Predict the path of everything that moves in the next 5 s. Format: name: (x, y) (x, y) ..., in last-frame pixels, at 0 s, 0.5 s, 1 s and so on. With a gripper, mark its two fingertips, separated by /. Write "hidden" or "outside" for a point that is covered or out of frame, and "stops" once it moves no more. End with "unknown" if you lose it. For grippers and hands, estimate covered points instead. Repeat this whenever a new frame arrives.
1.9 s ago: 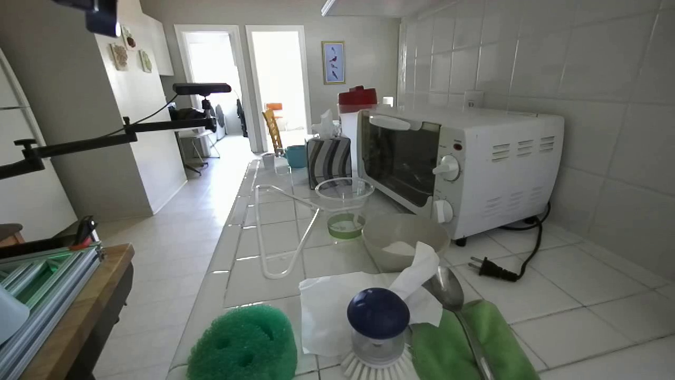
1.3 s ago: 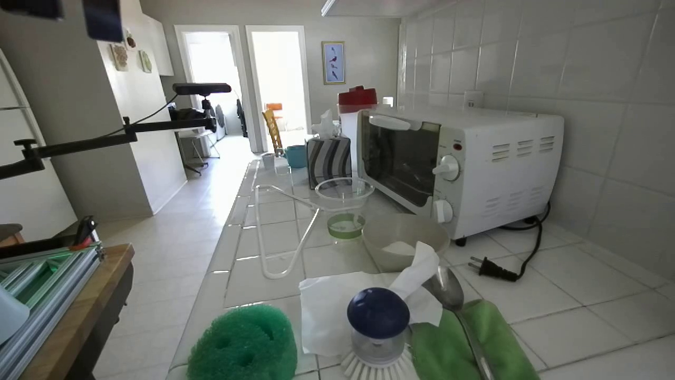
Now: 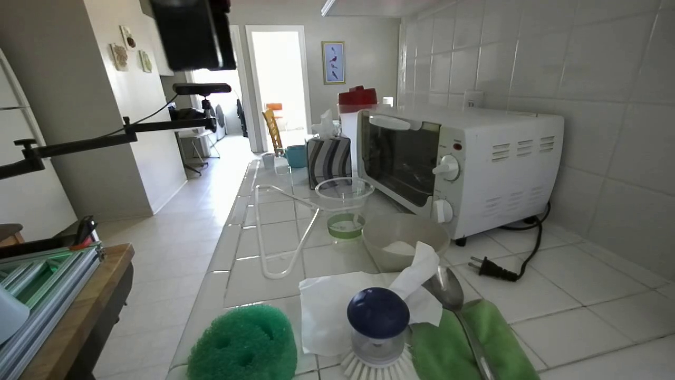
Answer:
gripper: (198, 71)/(223, 73) (324, 95)/(298, 101) (372, 65)/(320, 84) (445, 66)/(354, 92) (564, 109)/(411, 121) (563, 123)/(418, 119) (552, 213)/(399, 173) (550, 204)/(402, 170) (567, 178)/(416, 170) (546, 220)/(403, 212) (540, 230)/(401, 219)

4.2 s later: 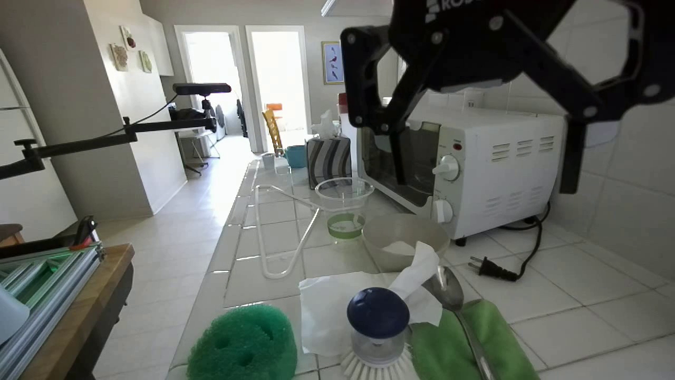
gripper: (559, 188)/(411, 182) (541, 233)/(401, 222) (529, 219)/(400, 213) (521, 208)/(399, 212) (521, 243)/(400, 243) (527, 275)/(407, 270) (535, 287)/(416, 281) (522, 289)/(410, 283) (513, 320)/(404, 311) (532, 339)/(423, 330) (536, 341)/(430, 332)

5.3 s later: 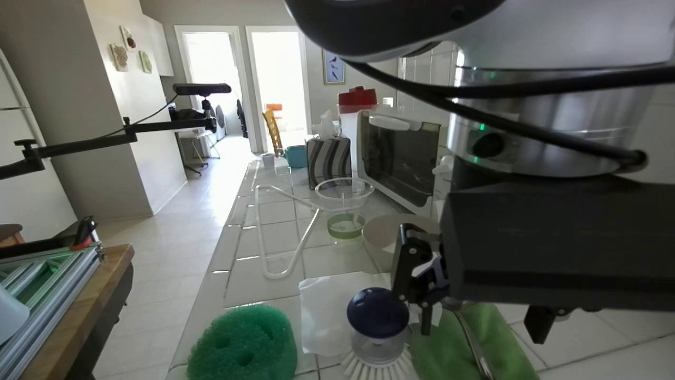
metal spoon: (463, 328) (463, 328) (463, 328) (463, 328) hidden hidden hidden hidden hidden (496, 329) (504, 318)
gripper: (528, 336)/(426, 328) (527, 344)/(425, 337) (522, 360)/(424, 352) (523, 367)/(426, 360) (507, 375)/(441, 369) outside/(450, 377) (483, 379)/(464, 378) (488, 372)/(469, 371) (509, 348)/(489, 349) (510, 349)/(488, 349) (509, 316)/(486, 317)

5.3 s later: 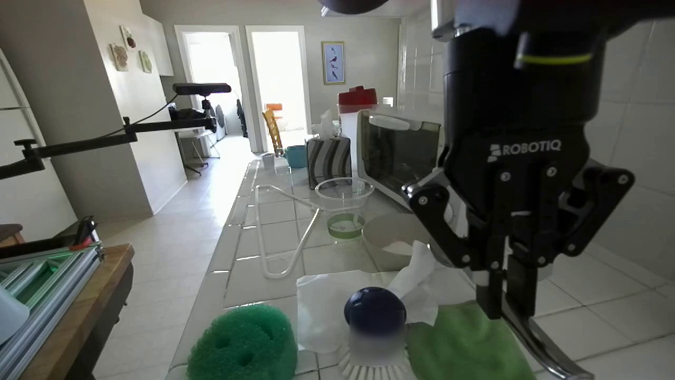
metal spoon: (508, 312) (504, 278) (491, 244) (481, 233) (472, 224) (471, 223) (467, 227) (459, 232) (467, 226) (473, 221) (471, 219)
gripper: (515, 310)/(492, 312) (521, 285)/(500, 288) (509, 246)/(492, 250) (501, 230)/(486, 233) (490, 223)/(476, 226) (489, 223)/(475, 226) (488, 227)/(474, 230) (475, 232)/(463, 234) (486, 229)/(473, 232) (496, 215)/(482, 218) (487, 218)/(473, 220)

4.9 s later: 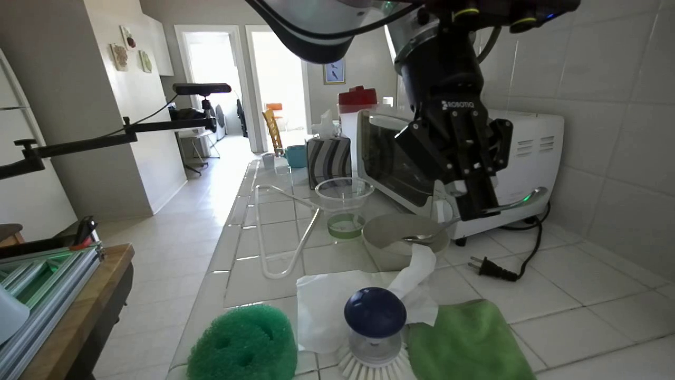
metal spoon: (471, 217) (466, 229) (471, 218) (477, 207) (477, 204) (478, 202) (474, 205) (469, 215) (465, 220) (463, 223) (462, 227)
gripper: (488, 216)/(475, 218) (482, 229)/(469, 231) (491, 211)/(477, 212) (493, 204)/(481, 204) (498, 200)/(487, 200) (496, 196)/(485, 196) (492, 199)/(481, 199) (486, 211)/(475, 211) (480, 218)/(470, 218) (479, 222)/(468, 222) (478, 225)/(467, 225)

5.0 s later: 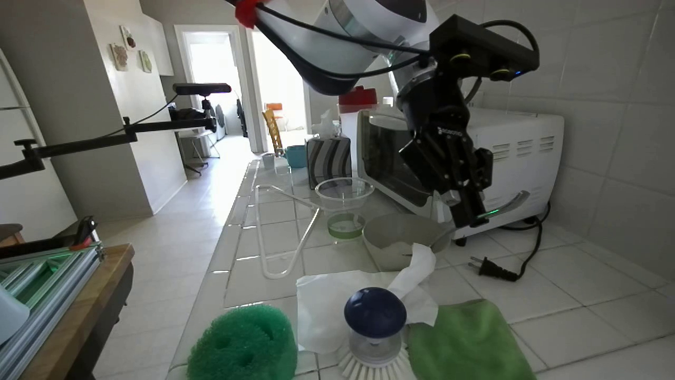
metal spoon: (462, 227) (457, 231) (451, 233) (447, 233) (447, 231) (448, 221) (443, 208) (429, 192) (432, 198) (441, 203) (450, 196)
gripper: (478, 225)/(467, 225) (476, 229)/(466, 230) (469, 231)/(459, 233) (466, 232)/(456, 233) (467, 234)/(456, 236) (465, 221)/(454, 224) (459, 209)/(447, 212) (443, 191)/(430, 194) (444, 197)/(430, 200) (457, 204)/(444, 207) (468, 188)/(456, 191)

